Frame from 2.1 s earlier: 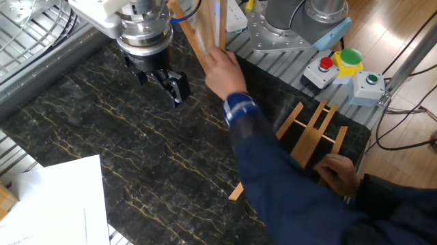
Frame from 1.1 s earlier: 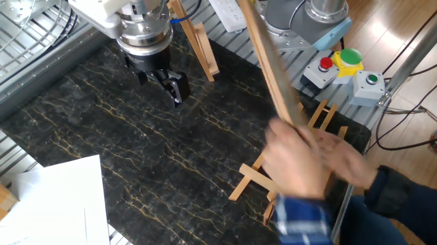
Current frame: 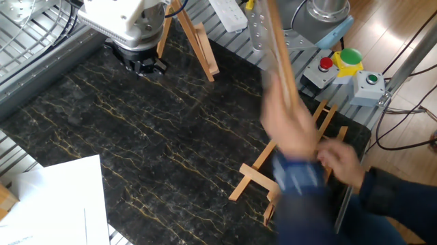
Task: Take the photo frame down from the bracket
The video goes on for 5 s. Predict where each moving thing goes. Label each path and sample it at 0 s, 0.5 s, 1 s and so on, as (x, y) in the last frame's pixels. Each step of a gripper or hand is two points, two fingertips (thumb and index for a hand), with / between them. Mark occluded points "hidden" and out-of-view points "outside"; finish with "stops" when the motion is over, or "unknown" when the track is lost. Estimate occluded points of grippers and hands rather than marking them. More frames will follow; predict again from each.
wooden photo frame: (281, 53) (237, 41) (193, 29) (195, 33) stops
black robot gripper: (145, 75)/(139, 73) (142, 75)/(136, 72) (140, 74)/(134, 72) (139, 73)/(132, 71) (144, 59)/(138, 58) (150, 45)/(143, 44) (157, 52)/(151, 51) (162, 57)/(157, 57) (151, 34)/(145, 34) (142, 11)/(136, 11) (153, 13)/(148, 13)
hand on the left: (298, 99)/(275, 75) (252, 69)/(231, 49) (217, 62)/(200, 48) (268, 184)/(259, 171) outside outside outside outside outside outside outside
hand on the right: (320, 155)/(317, 146) (320, 157)/(315, 151) (320, 159)/(314, 155) (318, 161)/(311, 157) outside outside outside outside outside outside outside

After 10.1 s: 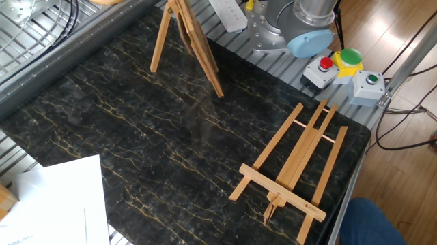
wooden photo frame: (195, 32) (203, 26) (213, 32) (218, 47) (214, 75) (211, 84) (207, 104) (203, 125) (208, 123) (213, 122) (217, 120)
black robot gripper: outside outside outside outside (208, 38)/(197, 35) (206, 46)/(194, 43) (202, 69)/(190, 65) (199, 92)/(187, 86) (203, 95)/(191, 90) (208, 99)/(196, 93) (212, 102)/(200, 97)

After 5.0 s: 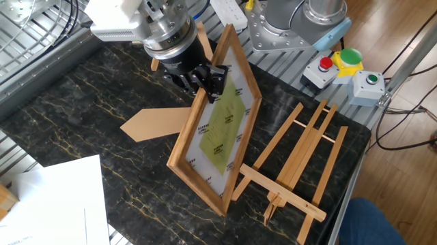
wooden photo frame: (217, 120) (218, 119) (217, 121) (215, 122) (212, 122) (210, 122) (206, 122) (203, 121) (198, 123) (192, 126) (187, 128)
black robot gripper: (212, 102)/(200, 97) (212, 102)/(201, 96) (212, 103)/(200, 97) (210, 103)/(198, 98) (206, 103)/(194, 98) (202, 103)/(190, 98) (198, 104)/(186, 100) (194, 106)/(181, 101) (188, 108)/(171, 104) (181, 111)/(158, 107) (176, 115)/(147, 110)

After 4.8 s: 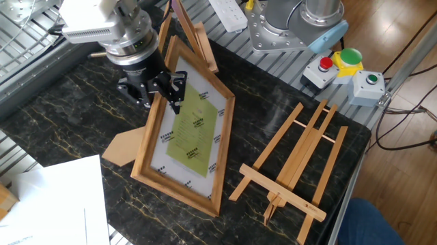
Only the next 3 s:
wooden photo frame: (188, 127) (185, 128) (180, 131) (177, 133) (178, 140) (180, 148) (180, 148)
black robot gripper: (178, 113)/(150, 109) (173, 117)/(143, 112) (166, 114)/(134, 112) (160, 114)/(128, 112) (158, 114)/(126, 113) (157, 114)/(130, 112) (151, 111)/(134, 109)

